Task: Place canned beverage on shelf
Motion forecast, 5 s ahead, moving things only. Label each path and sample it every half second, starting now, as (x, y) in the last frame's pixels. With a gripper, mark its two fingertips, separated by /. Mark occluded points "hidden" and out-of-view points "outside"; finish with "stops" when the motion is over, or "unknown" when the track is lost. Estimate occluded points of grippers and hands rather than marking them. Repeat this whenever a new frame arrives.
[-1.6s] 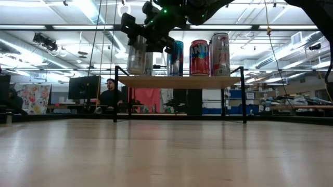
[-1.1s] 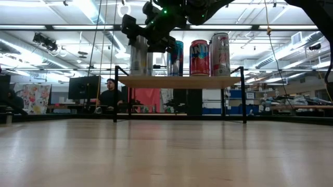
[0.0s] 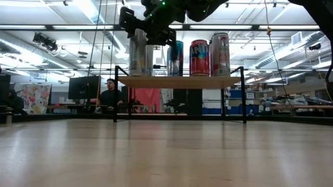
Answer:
robot's right gripper: (129, 36)/(147, 43) (133, 38)/(151, 43) (134, 36)/(152, 42) (134, 32)/(153, 37) (135, 34)/(154, 39) (138, 27)/(158, 31) (146, 6)/(160, 4) outside (150, 15)/(150, 15) (151, 25)/(151, 25) (147, 29)/(147, 29)

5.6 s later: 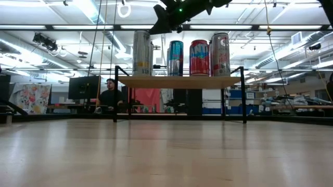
robot's right gripper: (149, 33)/(149, 33) (149, 32)/(149, 32) (147, 27)/(147, 27) (142, 20)/(142, 20) (144, 26)/(144, 26) (147, 30)/(147, 30) (143, 34)/(143, 34) (144, 31)/(144, 31) (139, 27)/(139, 27) (143, 32)/(143, 32) (147, 36)/(147, 36)

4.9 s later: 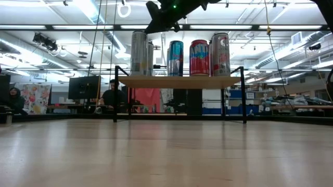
robot's right gripper: (146, 35)/(146, 35) (144, 28)/(144, 28) (141, 24)/(141, 24) (142, 27)/(142, 27) (143, 31)/(143, 31) (149, 34)/(149, 34) (151, 36)/(151, 36) (149, 34)/(149, 34) stops

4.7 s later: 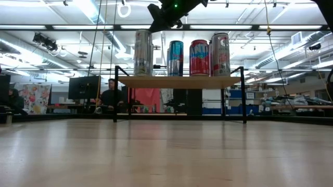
robot's left gripper: outside outside outside outside outside outside outside outside outside (56, 1)/(56, 1) outside
robot's right gripper: (149, 32)/(149, 32) (146, 28)/(146, 28) (144, 28)/(145, 28) (146, 30)/(146, 30) (150, 34)/(150, 34) (151, 35)/(151, 35) (156, 19)/(156, 19) (161, 9)/(162, 9) outside outside (251, 9)/(251, 10)

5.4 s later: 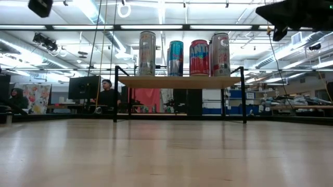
robot's left gripper: outside outside (34, 27)/(34, 27) (36, 29)/(36, 29) (37, 29)/(37, 29) (37, 28)/(37, 28) (39, 23)/(39, 23) stops
robot's right gripper: (255, 11)/(255, 12) (257, 32)/(257, 33) (257, 41)/(256, 41) (257, 65)/(257, 66) (262, 63)/(262, 63) (262, 59)/(261, 60) (265, 34)/(265, 35) (265, 30)/(265, 31) stops

